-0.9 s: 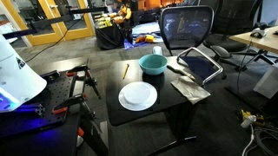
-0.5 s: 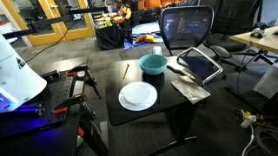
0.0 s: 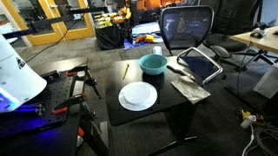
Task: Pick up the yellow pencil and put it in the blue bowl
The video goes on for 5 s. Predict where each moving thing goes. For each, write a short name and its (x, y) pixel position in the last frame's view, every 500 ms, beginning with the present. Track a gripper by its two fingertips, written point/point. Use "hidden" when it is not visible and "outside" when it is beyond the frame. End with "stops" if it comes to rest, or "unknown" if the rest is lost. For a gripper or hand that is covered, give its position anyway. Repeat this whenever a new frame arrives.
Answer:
gripper: (133, 13)/(122, 8) (126, 24)/(114, 22) (124, 29)/(113, 26) (125, 32)/(113, 30) (126, 44)/(114, 42) (128, 54)/(116, 52) (128, 62)/(116, 59) (130, 66)/(118, 63) (130, 67)/(119, 64) stops

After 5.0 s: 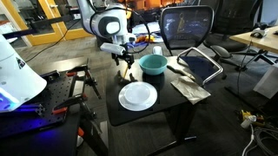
yellow pencil: (126, 71) (126, 71) (125, 71) (125, 70) (131, 58) (142, 53) (148, 52) (149, 54) (148, 57) (150, 67) (150, 68)
gripper: (129, 68)/(118, 65) (129, 69)/(120, 66) (128, 69)/(125, 68) (128, 67)/(127, 67) (133, 55)/(132, 55) (146, 49)/(145, 49) (154, 48)/(152, 48) (153, 51)/(152, 51) (151, 56)/(150, 56) (156, 56)/(149, 55) (157, 51)/(145, 50)

